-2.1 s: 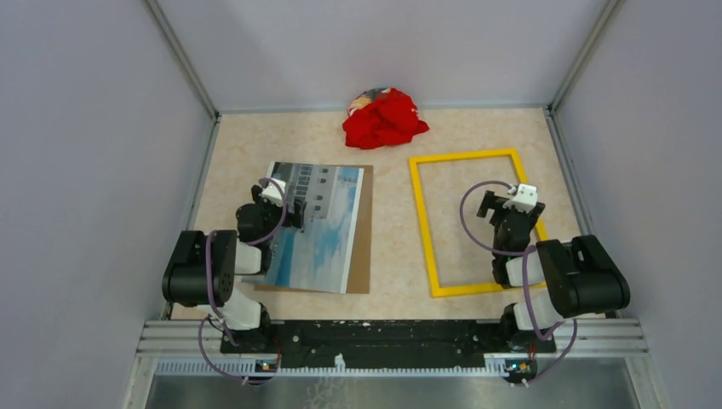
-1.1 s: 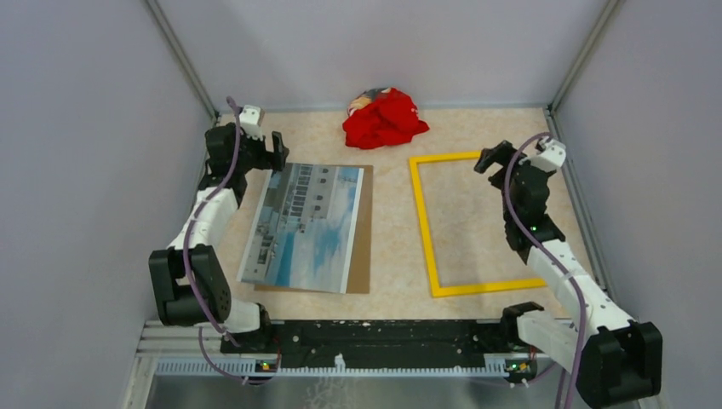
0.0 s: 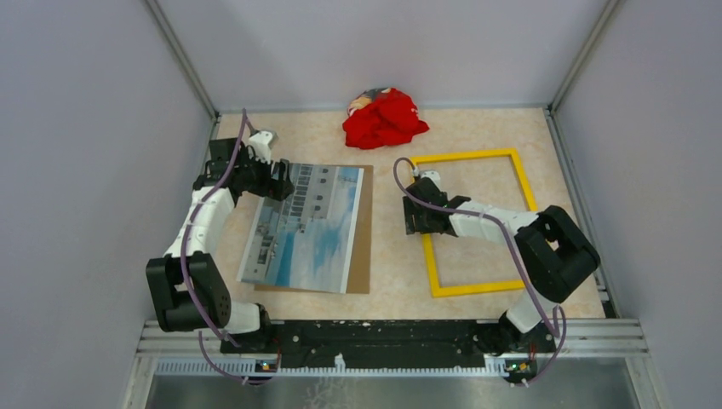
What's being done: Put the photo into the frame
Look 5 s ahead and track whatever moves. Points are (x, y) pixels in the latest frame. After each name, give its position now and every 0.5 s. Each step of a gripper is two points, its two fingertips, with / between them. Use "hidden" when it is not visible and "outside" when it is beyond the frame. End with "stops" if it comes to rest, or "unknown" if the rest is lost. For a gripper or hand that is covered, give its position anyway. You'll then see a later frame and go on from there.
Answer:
yellow wooden picture frame: (478, 220) (460, 210) (441, 199) (410, 194) (383, 190) (384, 191) (382, 195) (394, 191) (411, 187) (425, 186) (436, 187)
robot's left gripper: (267, 180)/(293, 189) (268, 184)/(293, 193) (277, 181)/(300, 192) (287, 177)/(308, 189) (298, 175)/(318, 192) (309, 175)/(329, 194) (332, 155)/(352, 175) (358, 150)/(378, 168) (386, 128)/(406, 148) (391, 123)/(412, 142) (383, 134)/(405, 152)
robot's right gripper: (412, 226)/(433, 224) (421, 227)/(425, 226) (385, 189)/(390, 189) (360, 167)/(363, 170) (363, 163)/(365, 166) (385, 146)/(391, 161) (394, 159)/(405, 176) (392, 160)/(405, 177) (395, 149)/(414, 162) (421, 159)/(437, 163) (448, 167)/(457, 169)

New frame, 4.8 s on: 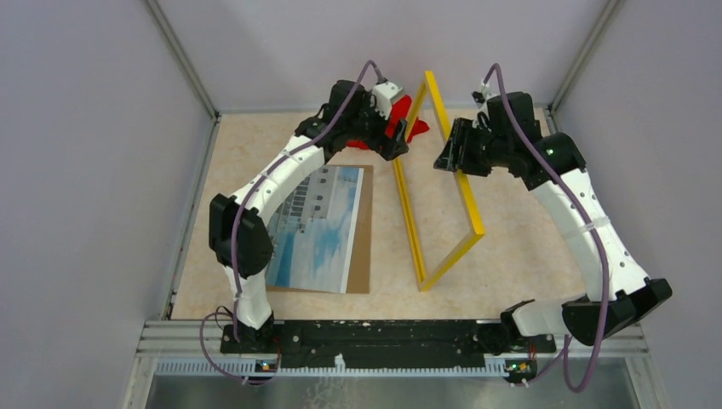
yellow wooden picture frame: (433, 186) (441, 189) (432, 198) (421, 210) (419, 216) (424, 216) (424, 216) (424, 216) (434, 215) (447, 215) (450, 215)
photo of building and sky: (305, 227) (305, 227) (300, 227) (293, 227) stops
brown backing board: (318, 228) (318, 228) (312, 228) (303, 228) stops
clear glazing sheet: (305, 227) (305, 227) (300, 227) (293, 227) stops
robot's left gripper: (386, 130)/(407, 149) (373, 147)/(394, 165) (355, 154)/(376, 173) (341, 161)/(362, 181) (316, 160)/(339, 177) (303, 160)/(326, 174) (252, 160)/(279, 170) (223, 185)/(252, 193) (215, 192)/(244, 200) (218, 194)/(246, 204) (209, 193)/(237, 203)
robot's right gripper: (437, 164)/(452, 166) (463, 173)/(470, 174) (463, 209)/(470, 209) (472, 230)/(478, 230) (476, 229)/(484, 228) (474, 218)/(501, 213) (360, 196)/(388, 192) (358, 216)/(377, 212) (376, 216)/(384, 216) (390, 214)/(399, 216) (355, 194)/(379, 196)

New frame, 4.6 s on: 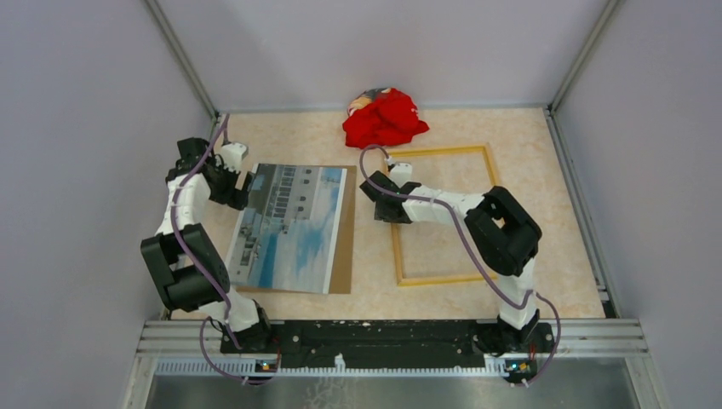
robot's left gripper: (218, 193)/(246, 204) (208, 198)/(236, 207) (203, 198)/(233, 205) (220, 199)/(248, 204) (226, 200)/(254, 206) (236, 192)/(264, 198) (229, 188)/(257, 194) (236, 196)/(263, 201) stops
robot's right gripper: (386, 213)/(402, 215) (346, 195)/(370, 197) (339, 215)/(361, 220) (335, 214)/(356, 223) (337, 214)/(356, 224) (350, 204)/(373, 214) (351, 190)/(372, 201) (352, 179)/(372, 190) (354, 178)/(367, 188) (355, 184)/(364, 193) (354, 181)/(361, 188)

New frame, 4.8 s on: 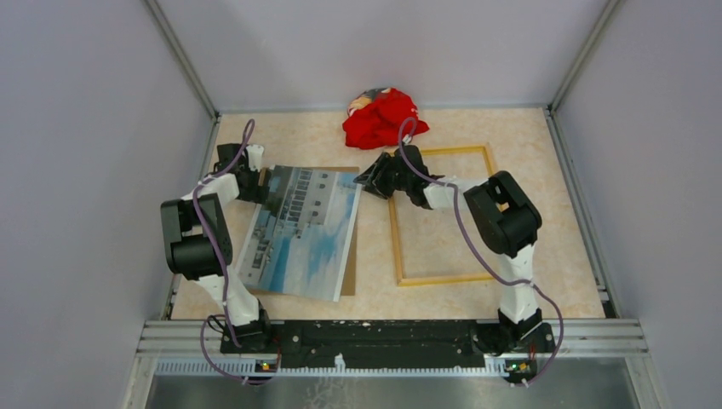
yellow wooden picture frame: (450, 215) (450, 215) (450, 215) (450, 215) (450, 215) (450, 215) (450, 215) (439, 216) (420, 218) (406, 218) (406, 218)
clear glazing sheet: (300, 232) (300, 232) (300, 232) (301, 230) (383, 191) (453, 184) (486, 184) (466, 190) (453, 195) (447, 195) (430, 183)
robot's left gripper: (238, 194)/(264, 199) (238, 194)/(264, 199) (238, 194)/(264, 199) (238, 195)/(266, 201) (256, 161)/(283, 172) (354, 170)/(375, 184) (386, 199)/(405, 211) (379, 201)/(389, 208) (357, 202)/(367, 211) (341, 196)/(356, 211) (311, 154)/(336, 169)
robot's right gripper: (355, 181)/(362, 188) (353, 186)/(359, 192) (347, 208)/(354, 214) (348, 207)/(348, 207) (402, 133)/(402, 133) (512, 119)/(512, 119) (523, 132)/(523, 132) (515, 139)/(515, 140) (506, 142)/(506, 142) (500, 142)/(501, 142) (471, 134)/(471, 134)

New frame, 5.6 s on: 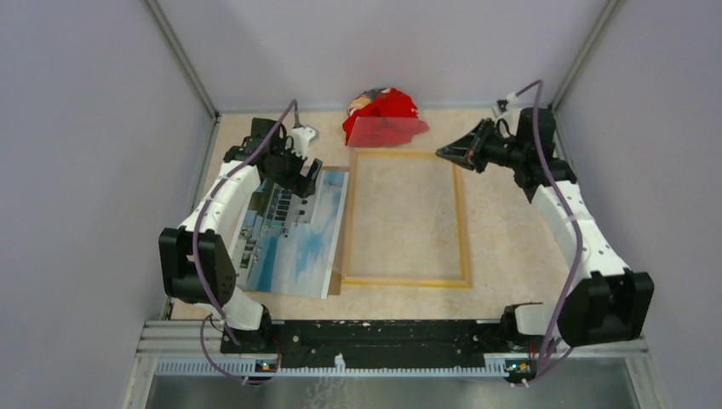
clear glazing sheet: (402, 197) (404, 213) stops
robot's left gripper: (290, 176)/(314, 191) (300, 198)/(320, 215) (307, 209)/(325, 228) (308, 212)/(325, 231) (308, 211)/(325, 231) (308, 211)/(325, 230) (310, 211)/(327, 230) (311, 212)/(327, 231) (314, 210)/(330, 229) (311, 204)/(329, 222) (319, 197)/(337, 212)
robot's right gripper: (438, 151)/(438, 152) (444, 188)/(444, 189) (444, 192)/(454, 203) (447, 203)/(468, 219) (440, 235)/(459, 251) (428, 244)/(441, 256) (424, 242)/(432, 251) (424, 241)/(427, 246) (422, 230)/(422, 230) (432, 185)/(432, 185) (436, 207)/(436, 207)

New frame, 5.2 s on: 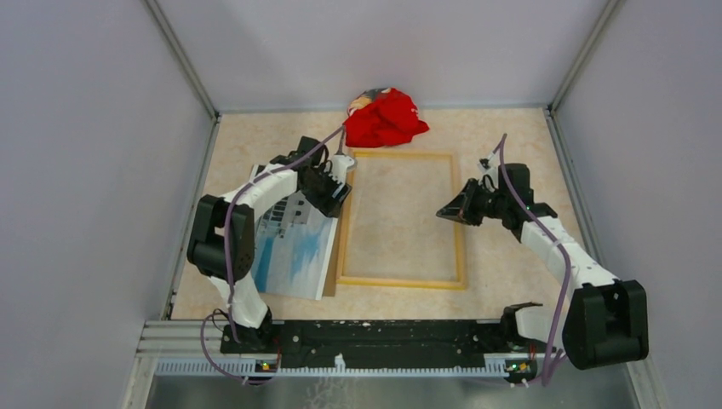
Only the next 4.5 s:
robot's left gripper: (324, 202)/(339, 215) (334, 214)/(342, 222) (341, 219)/(344, 223) (345, 223)/(347, 224) (339, 219)/(339, 219) (339, 220)/(339, 220) (342, 221)/(342, 221) stops
robot's right gripper: (437, 213)/(438, 213) (436, 210)/(436, 210) (440, 218)/(440, 218) (436, 202)/(436, 202) (423, 195)/(423, 195) (423, 201)/(423, 201) (425, 203)/(425, 203) (424, 202)/(424, 203) stops

